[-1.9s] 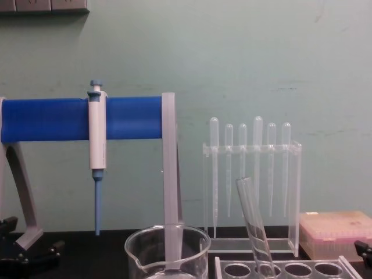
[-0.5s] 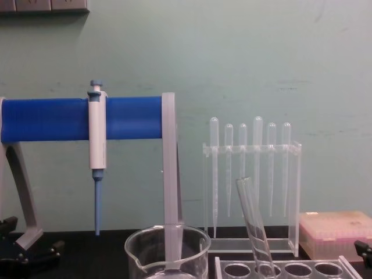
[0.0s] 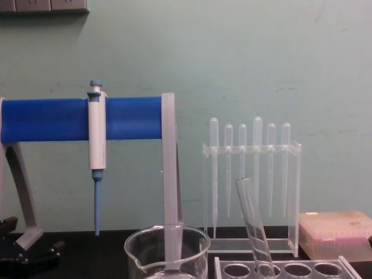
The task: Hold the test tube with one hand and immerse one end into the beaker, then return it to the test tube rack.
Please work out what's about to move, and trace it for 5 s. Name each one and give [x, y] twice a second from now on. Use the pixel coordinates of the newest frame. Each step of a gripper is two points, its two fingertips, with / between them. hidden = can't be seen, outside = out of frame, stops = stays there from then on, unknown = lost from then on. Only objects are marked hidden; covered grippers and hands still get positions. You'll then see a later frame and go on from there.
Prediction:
glass test tube: [262, 256] [262, 256] [262, 256] [262, 256] [261, 256] [268, 222] [271, 200] [273, 186] stops
robot's right gripper: outside [310, 254]/[338, 210] [242, 238]/[272, 205] [224, 232]/[251, 210] [234, 227]/[246, 218] [244, 193]/[253, 188] [255, 147]/[263, 145] stops

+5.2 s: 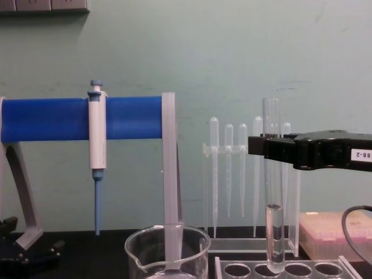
glass test tube: [273, 186] [273, 186] [273, 186] [273, 186] [250, 153] [194, 147] [171, 200] [171, 236] [170, 241] stops
robot's right gripper: [255, 147]/[263, 144] [255, 147]/[263, 144] [255, 147]/[263, 144] [255, 147]/[263, 144] [239, 122]/[248, 120] [172, 99]/[182, 97] [151, 163]/[161, 159] [153, 199]/[163, 194] [153, 206]/[163, 201] stops

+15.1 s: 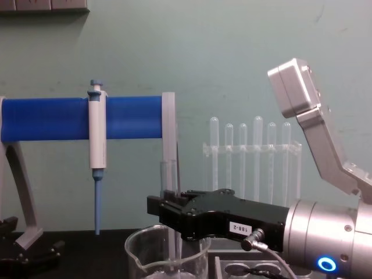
glass test tube: [170, 239] [172, 167] [217, 124] [250, 144] [257, 183] [265, 222] [264, 239] [262, 250] [260, 257] stops
robot's right gripper: [153, 205]/[163, 199] [148, 131]/[158, 128] [204, 58]/[214, 56] [246, 125]/[254, 121] [250, 161]/[258, 157] [248, 188]/[256, 183] [244, 213]/[252, 207] [243, 228]/[263, 210] [324, 246]/[359, 218] [367, 248]/outside [367, 248]/outside

